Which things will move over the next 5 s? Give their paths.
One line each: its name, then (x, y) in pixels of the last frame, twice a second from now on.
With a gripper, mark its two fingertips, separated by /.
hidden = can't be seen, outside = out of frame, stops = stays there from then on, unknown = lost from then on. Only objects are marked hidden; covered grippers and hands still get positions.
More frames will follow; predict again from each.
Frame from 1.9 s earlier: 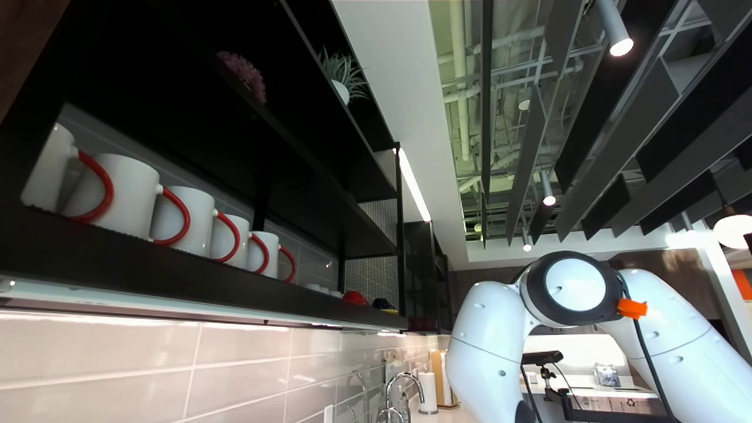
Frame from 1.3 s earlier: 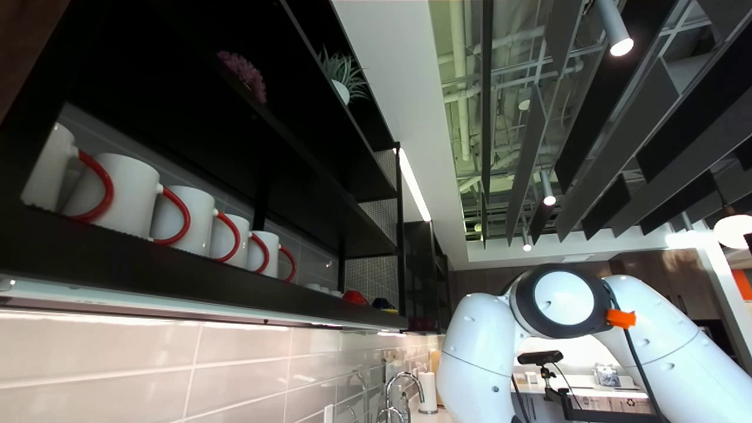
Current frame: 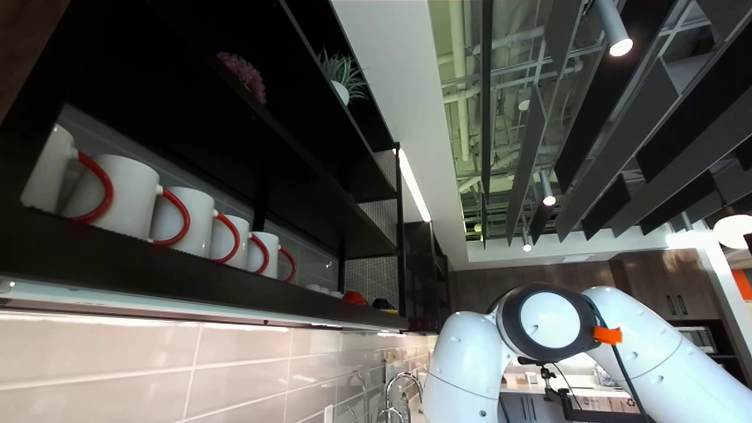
white plate: hidden hidden hidden hidden hidden hidden (396, 416) (385, 392) (387, 365) (396, 339) (399, 311)
gripper: outside outside outside outside outside outside outside (397, 419)/(396, 421) (399, 413)/(398, 415) (407, 369)/(407, 370) (412, 329)/(411, 330)

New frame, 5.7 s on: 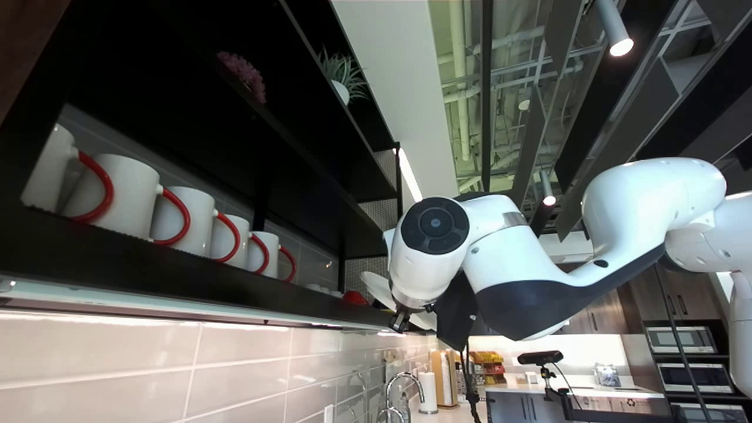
white plate: (398, 301) (393, 283) (386, 271) (378, 264) (367, 265) (360, 267) (349, 270) (336, 276) (325, 280) (322, 282) (323, 286)
gripper: (406, 308)/(405, 310) (398, 288)/(397, 289) (399, 263)/(399, 264) (390, 258)/(390, 259) (374, 260)/(374, 261) (370, 265)/(370, 266) (366, 258)/(366, 259) (348, 266)/(348, 267) (338, 271)/(338, 272) (335, 271)/(335, 272) (334, 271)/(336, 280)

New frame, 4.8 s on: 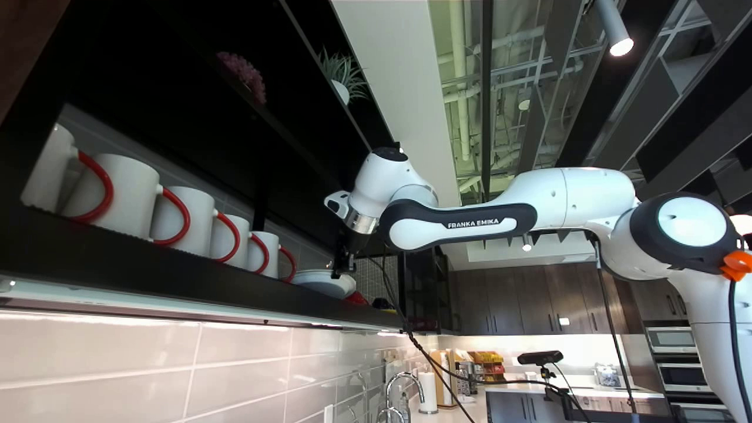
gripper: (335, 273)/(335, 276) (335, 265)/(337, 282) (354, 257)/(354, 280) (370, 265)/(365, 284) (373, 265)/(363, 282) (387, 260)/(371, 265) (386, 273)/(368, 265) (385, 275)/(367, 267) (393, 278)/(372, 265) (383, 277)/(368, 258) (375, 287)/(362, 269)

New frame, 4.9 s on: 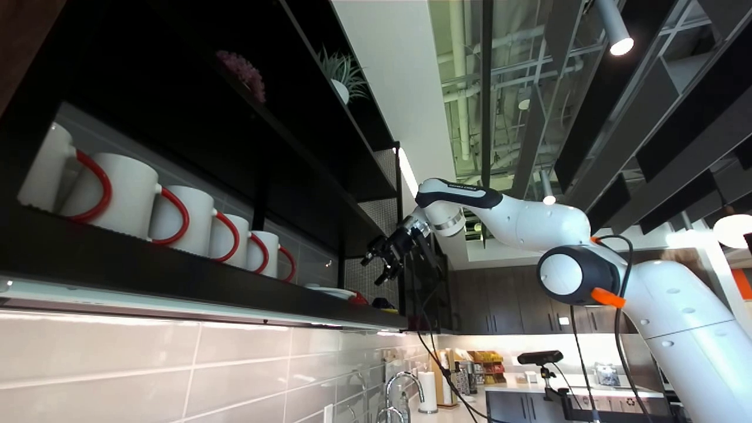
gripper: (377, 285)/(363, 268) (364, 294)/(352, 277) (358, 298)/(345, 282) (354, 299)/(342, 284) (349, 300)/(338, 287) (344, 301)/(337, 292) (344, 298)/(337, 290) (343, 296)/(336, 288) (341, 296)/(335, 289) (341, 294)/(334, 285) (346, 294)/(334, 280)

